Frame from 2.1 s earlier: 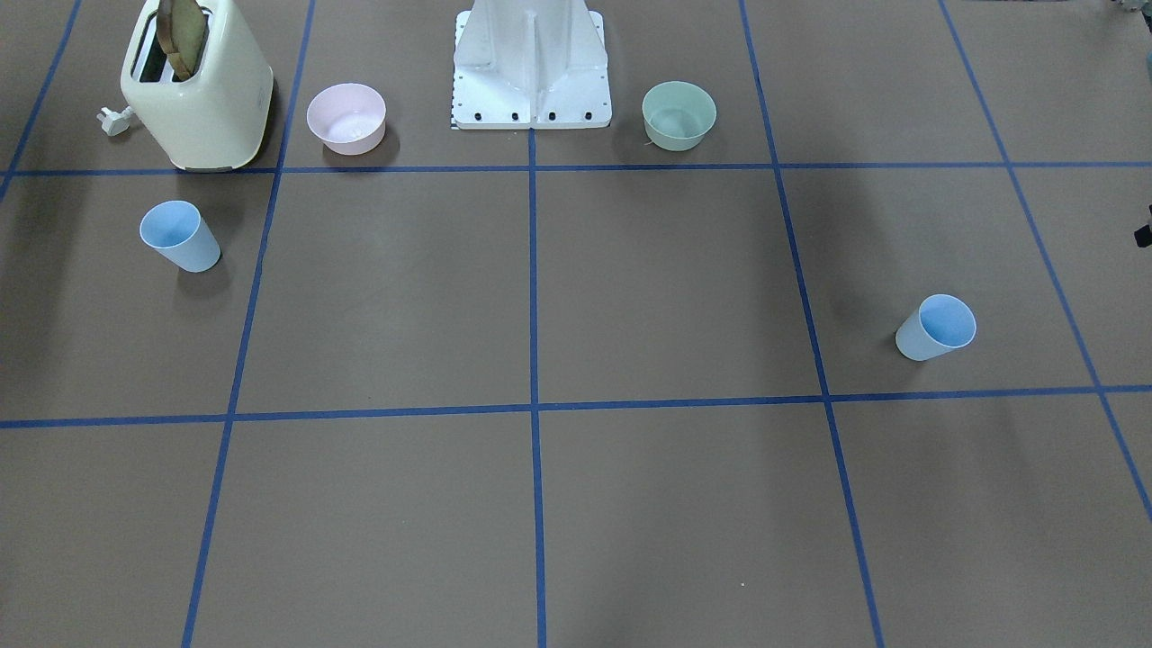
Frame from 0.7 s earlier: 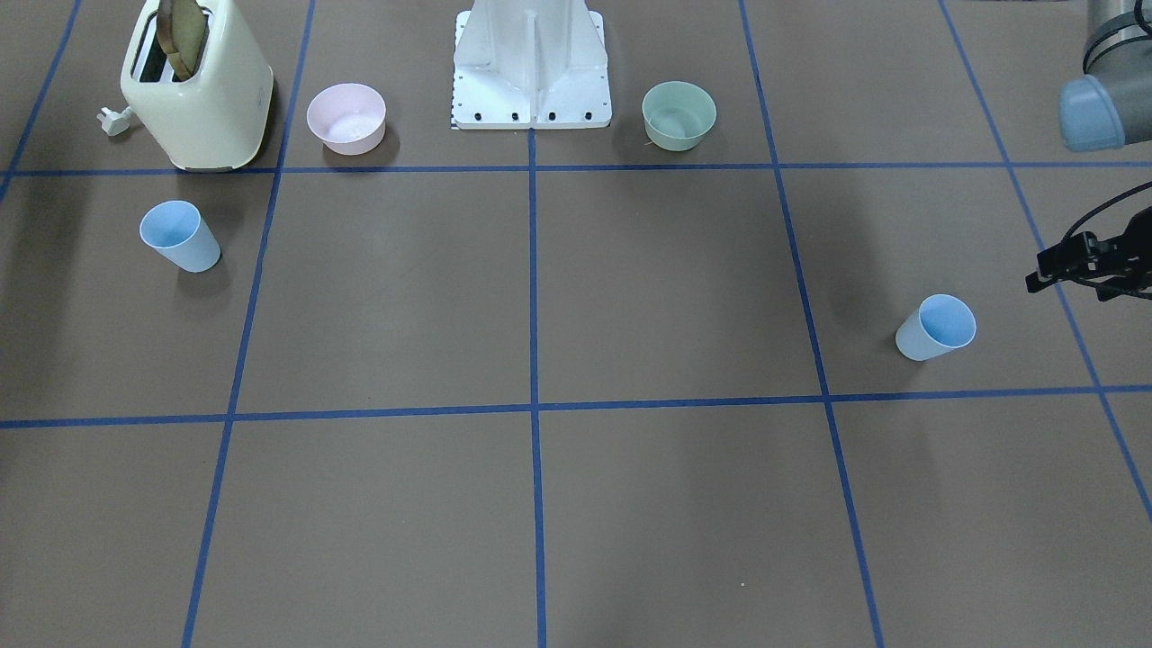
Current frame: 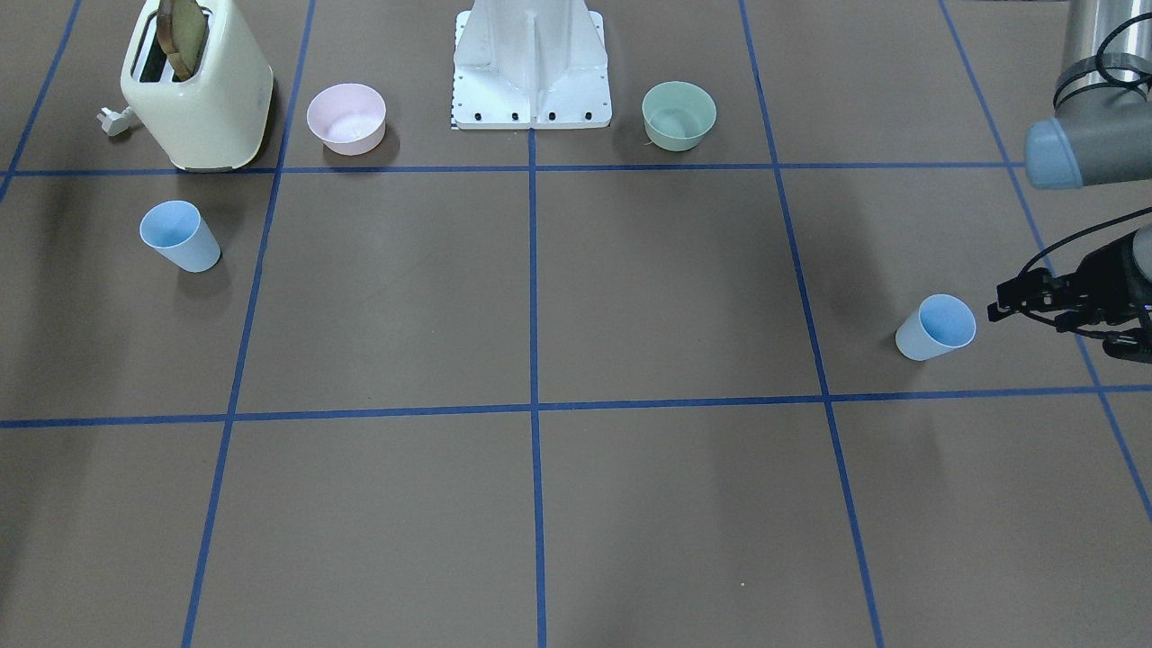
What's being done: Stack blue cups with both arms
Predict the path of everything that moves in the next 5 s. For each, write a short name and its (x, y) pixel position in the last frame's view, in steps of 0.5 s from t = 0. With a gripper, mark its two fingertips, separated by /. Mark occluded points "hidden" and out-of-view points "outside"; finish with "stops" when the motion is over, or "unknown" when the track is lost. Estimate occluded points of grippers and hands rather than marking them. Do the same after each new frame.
light blue cup: (936, 328) (936, 328) (936, 328) (935, 328) (932, 328) (872, 322) (790, 314) (713, 302) (641, 284) (614, 278) (605, 276)
robot's left gripper: (1054, 326)/(991, 315) (1024, 327)/(966, 315) (998, 333)/(951, 321) (984, 336)/(956, 329) (966, 332)/(965, 331) (944, 328)/(943, 328) (849, 327)/(848, 327) (736, 296)/(735, 296) (658, 276)/(657, 276) (637, 271)/(636, 271) (629, 268)/(627, 268)
robot's right gripper: outside (39, 246)/outside (78, 237)/(15, 257) (92, 238)/(29, 258) (115, 234)/(59, 255) (125, 237)/(68, 257) (137, 235)/(81, 254) (150, 228)/(96, 248) (154, 224)/(107, 243) (165, 226)/(118, 244) (169, 231)/(129, 247)

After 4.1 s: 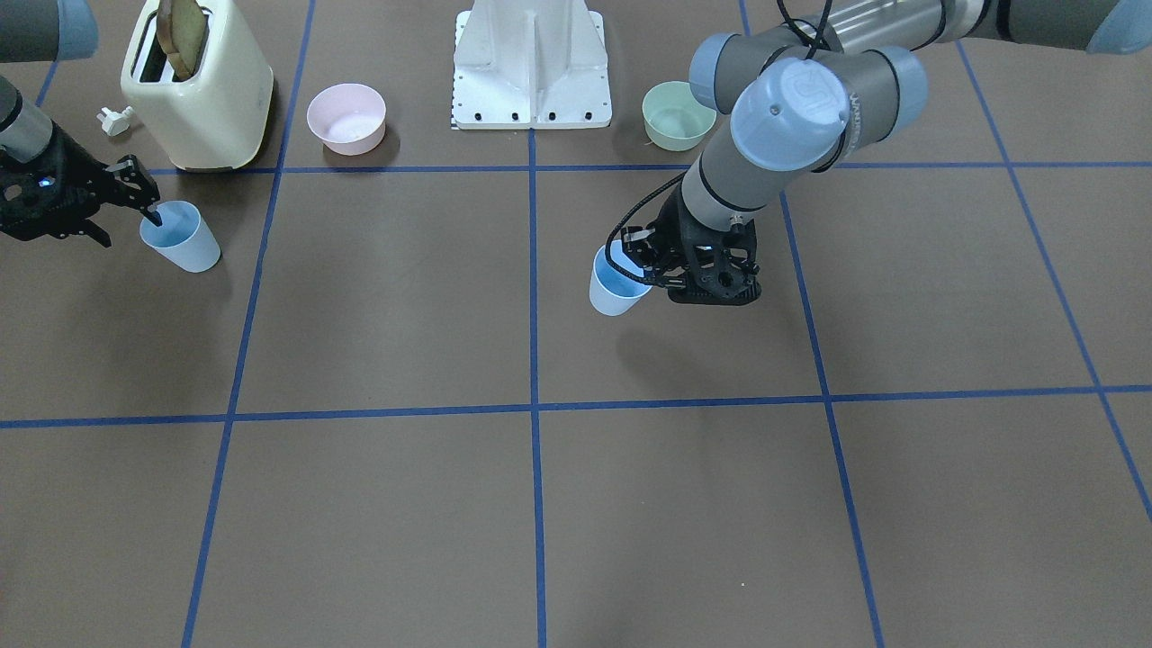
light blue cup: (180, 236) (180, 234) (180, 232) (181, 231) (185, 237) (193, 242) (222, 251) (251, 259) (286, 265) (337, 268) (389, 271)
light blue cup: (621, 279) (612, 277) (602, 275) (590, 275) (563, 282) (539, 289) (535, 296) (531, 303) stops
robot's left gripper: (650, 273)/(649, 273) (633, 269)/(631, 269) (628, 269)/(626, 269) (622, 268)/(621, 268) (606, 272)/(605, 272) (568, 283)/(566, 283) (556, 297)/(555, 296) (558, 300)/(557, 300) (558, 303)/(553, 302) (597, 305)/(536, 297) (685, 323)/(620, 311)
robot's right gripper: (158, 224)/(110, 243) (167, 227)/(121, 245) (169, 232)/(131, 247) (156, 240)/(150, 242) (163, 241)/(160, 242) (162, 252)/(159, 254) (187, 273)/(184, 274) (220, 275)/(217, 276) (244, 274)/(241, 275) (281, 276)/(277, 277) (350, 280)/(347, 281)

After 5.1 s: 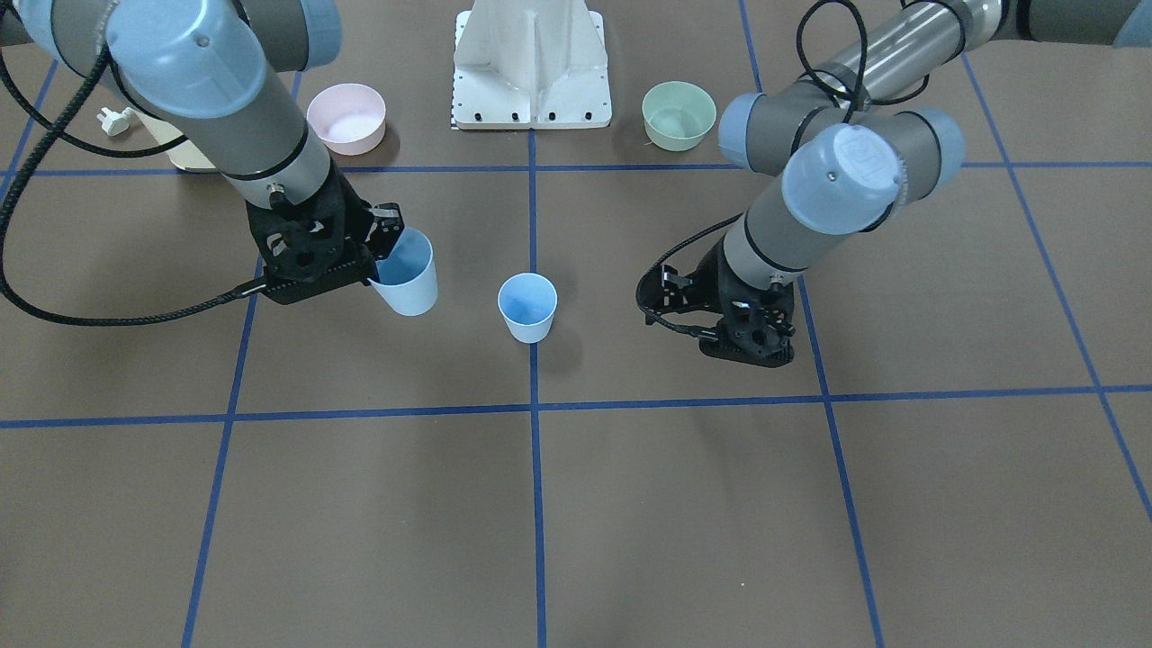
light blue cup: (403, 272) (447, 274) (490, 277) (527, 280) (527, 288) (527, 295) stops
robot's left gripper: (714, 330)/(649, 316) (803, 351)/(739, 332) (838, 358)/(774, 337) (843, 358)/(780, 338) (843, 358)/(779, 338) (843, 358)/(779, 338) (844, 359)/(780, 339) (874, 367)/(808, 347) (997, 378)/(924, 352) (1137, 362)/(1060, 335) outside/(1141, 314)
robot's right gripper: (372, 281)/(369, 282) (438, 285)/(435, 285) (488, 287)/(485, 288) (498, 286)/(495, 287) (500, 285)/(497, 285) (500, 284)/(496, 286) (516, 282)/(476, 294) (431, 328)/(351, 345) (306, 379)/(216, 397) (158, 399)/(62, 418) outside

